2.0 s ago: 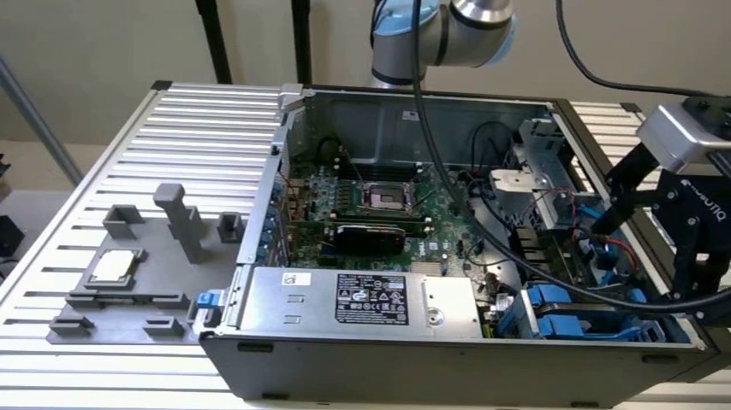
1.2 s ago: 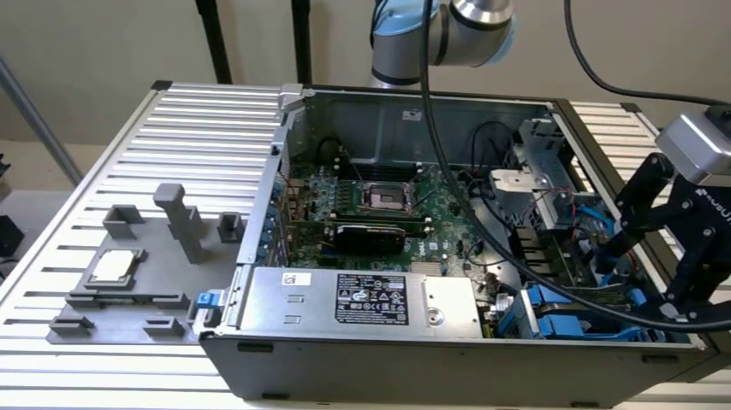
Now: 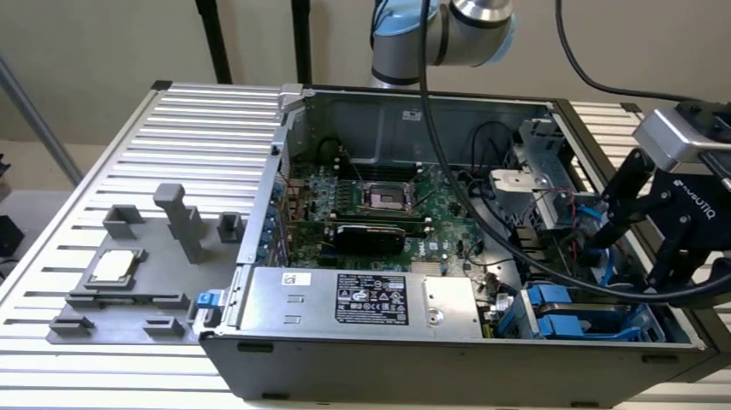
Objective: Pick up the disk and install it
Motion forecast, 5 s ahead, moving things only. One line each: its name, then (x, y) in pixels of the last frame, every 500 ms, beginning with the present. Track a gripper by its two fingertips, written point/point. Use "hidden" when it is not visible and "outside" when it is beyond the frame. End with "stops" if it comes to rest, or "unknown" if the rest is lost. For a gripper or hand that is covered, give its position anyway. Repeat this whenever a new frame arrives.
black drive cable connector: (593, 256) (587, 256) (583, 256) (586, 260) (592, 263) (597, 267) (604, 268) stops
gripper: (600, 245)/(629, 296) (594, 246)/(623, 296) (585, 245)/(614, 296) (590, 253)/(619, 307) (598, 265)/(629, 322) (608, 265)/(641, 324) (621, 263)/(655, 323) (630, 264)/(665, 323) (630, 269)/(663, 323) (630, 276)/(654, 315) (628, 273)/(647, 305)

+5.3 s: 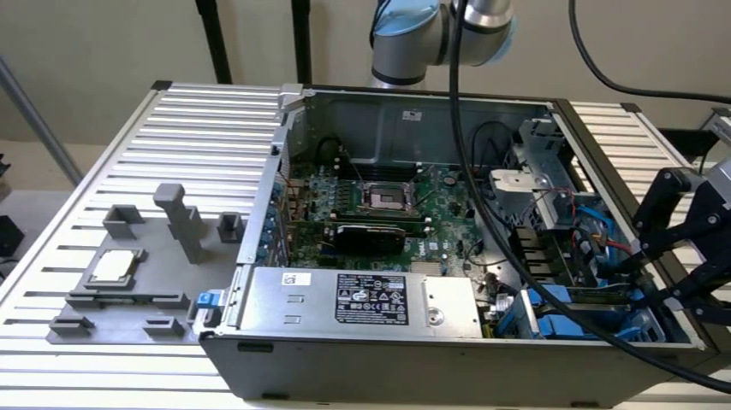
gripper: (626, 269)/(645, 301) (623, 267)/(643, 298) (623, 268)/(644, 299) (625, 268)/(648, 298) (623, 269)/(647, 298) (626, 273)/(641, 291) (628, 275)/(639, 288) (630, 278)/(635, 284) (622, 277)/(627, 283) (607, 276)/(612, 282) (601, 276)/(606, 282)

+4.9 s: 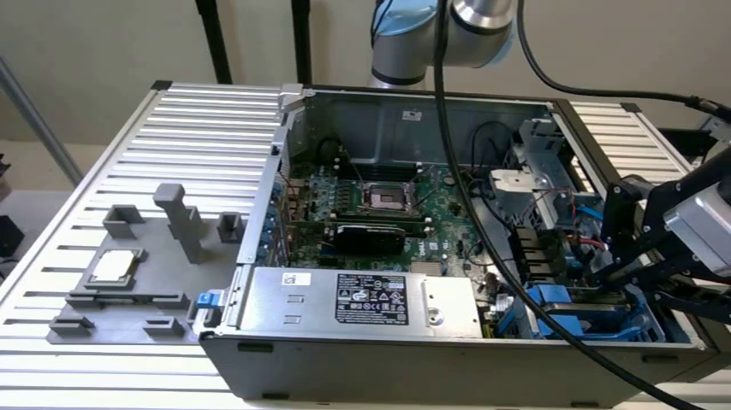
gripper: (601, 276)/(606, 282) (602, 277)/(607, 283) (604, 279)/(608, 285) (606, 283)/(611, 289) (608, 287)/(613, 293) (610, 289)/(614, 296) (610, 291)/(615, 297) (606, 286)/(611, 292) stops

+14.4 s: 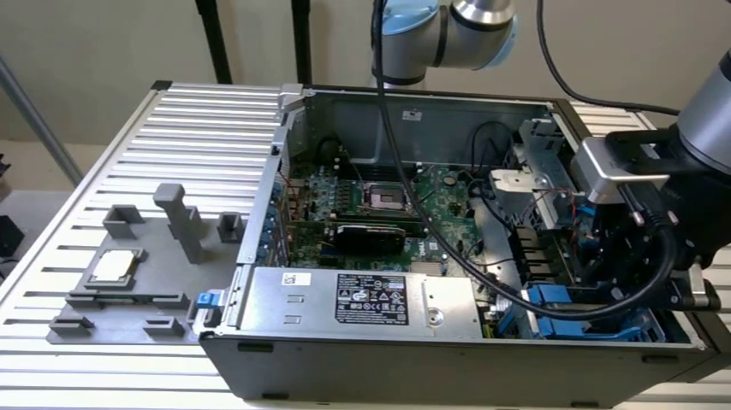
black drive cable connector: (589, 281) (594, 275) (598, 268) (603, 262) (605, 257) (602, 257) (599, 257) (597, 257) (594, 256) (593, 254) (593, 263)
gripper: (597, 279)/(604, 295) (604, 269)/(613, 289) (617, 256)/(627, 276) (622, 248)/(633, 268) (609, 241)/(619, 260) (598, 235)/(607, 254) (594, 239)/(604, 257) (591, 241)/(601, 259) (589, 242)/(598, 258) (590, 248)/(593, 254) (588, 252)/(591, 257)

